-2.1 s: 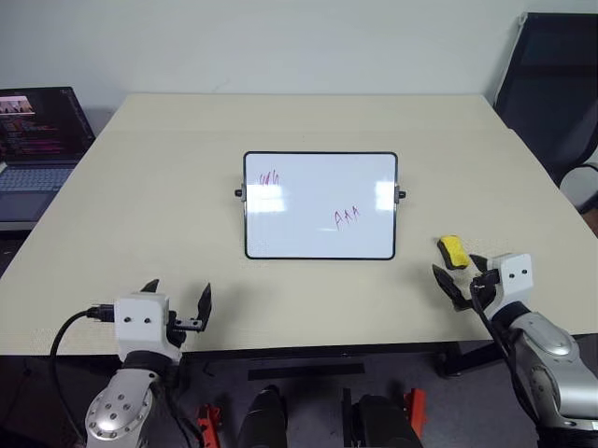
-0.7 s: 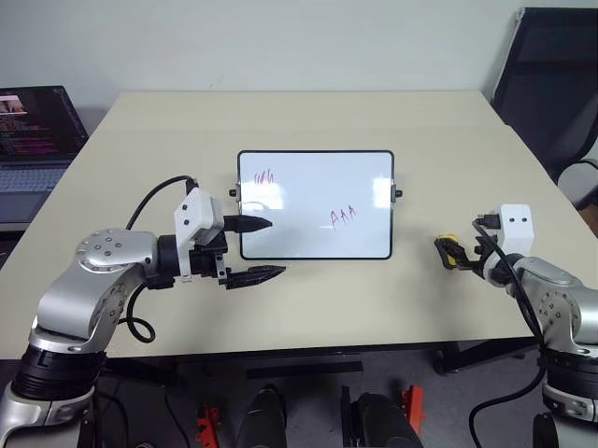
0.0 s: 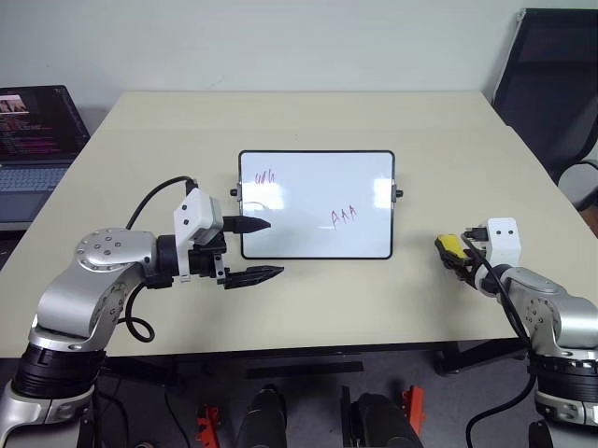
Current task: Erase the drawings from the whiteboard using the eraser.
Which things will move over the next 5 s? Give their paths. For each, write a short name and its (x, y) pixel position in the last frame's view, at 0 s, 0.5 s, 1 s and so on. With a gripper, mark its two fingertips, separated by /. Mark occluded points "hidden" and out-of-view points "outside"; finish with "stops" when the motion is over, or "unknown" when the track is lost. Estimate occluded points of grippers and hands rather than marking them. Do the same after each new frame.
yellow and black eraser: (449, 251) (448, 247) (398, 229) (357, 213) (350, 210) (350, 209) (350, 208) (363, 210) (360, 216) (361, 236) (326, 218)
left gripper: (271, 225)/(284, 268) (251, 237)/(269, 275) (250, 241)/(268, 279) (252, 237)/(269, 276) (251, 239)/(269, 276) (250, 240)/(269, 278) (249, 242)/(268, 279) (251, 243)/(268, 280) (251, 243)/(268, 281) (250, 245)/(268, 282) (231, 239)/(252, 275)
right gripper: (439, 249)/(462, 244) (437, 249)/(460, 242) (391, 234)/(408, 223) (352, 220)/(365, 206) (347, 218)/(357, 201) (347, 218)/(356, 200) (348, 217)/(355, 199) (361, 220)/(368, 201) (358, 225)/(365, 206) (358, 245)/(365, 227) (321, 227)/(331, 209)

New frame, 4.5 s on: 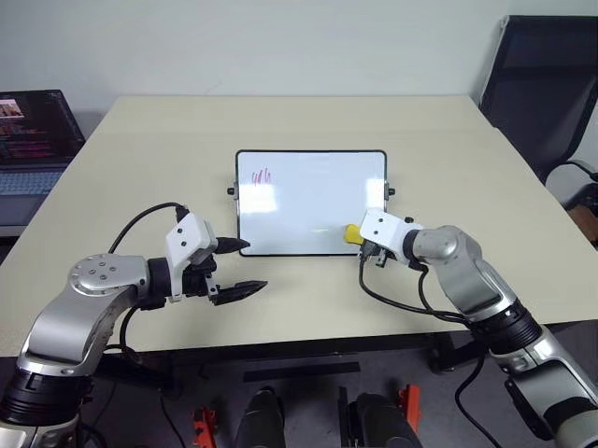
yellow and black eraser: (361, 236) (326, 218) (291, 200) (262, 186) (253, 172) (244, 158) (245, 162) (251, 176) (260, 172) (264, 161) (250, 171)
left gripper: (250, 245)/(268, 282) (231, 239)/(252, 275) (212, 233)/(237, 267) (192, 227)/(221, 259) (193, 224)/(221, 258) (194, 222)/(221, 256) (192, 216)/(220, 250) (185, 202)/(216, 234) (181, 193)/(214, 225) stops
right gripper: (358, 245)/(365, 227) (321, 227)/(331, 209) (284, 208)/(297, 191) (254, 194)/(268, 177) (248, 181)/(258, 163) (242, 168)/(249, 148) (243, 172)/(249, 151) (250, 185)/(254, 165) (258, 181)/(262, 161) (263, 171)/(267, 150) (249, 181)/(252, 160)

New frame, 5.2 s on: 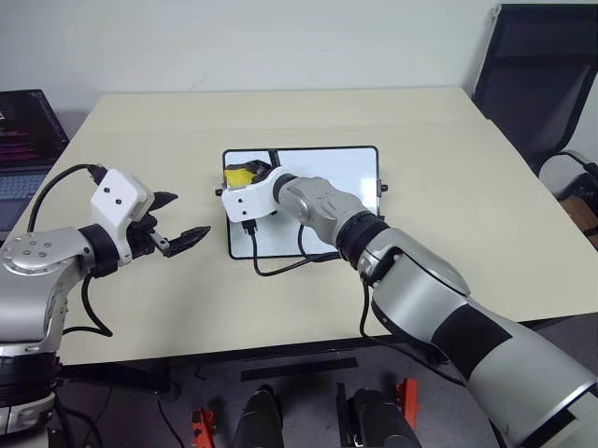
yellow and black eraser: (241, 176) (247, 171) (243, 176) (246, 181) (252, 186) (256, 205) (360, 234) (429, 255) (441, 253) stops
left gripper: (178, 196)/(211, 227) (178, 198)/(210, 229) (178, 198)/(210, 229) (179, 198)/(212, 230) (182, 199)/(214, 231) (187, 202)/(218, 233) (261, 228)/(282, 266) (326, 216)/(336, 257) (357, 228)/(359, 272) (317, 204)/(334, 241) (262, 200)/(295, 225)
right gripper: (240, 187)/(243, 165) (246, 181)/(249, 161) (242, 186)/(244, 165) (245, 191)/(248, 170) (251, 196)/(253, 175) (255, 215)/(258, 194) (354, 243)/(367, 228) (418, 256)/(439, 250) (431, 255)/(452, 249) (427, 243)/(459, 239) (429, 237)/(469, 234)

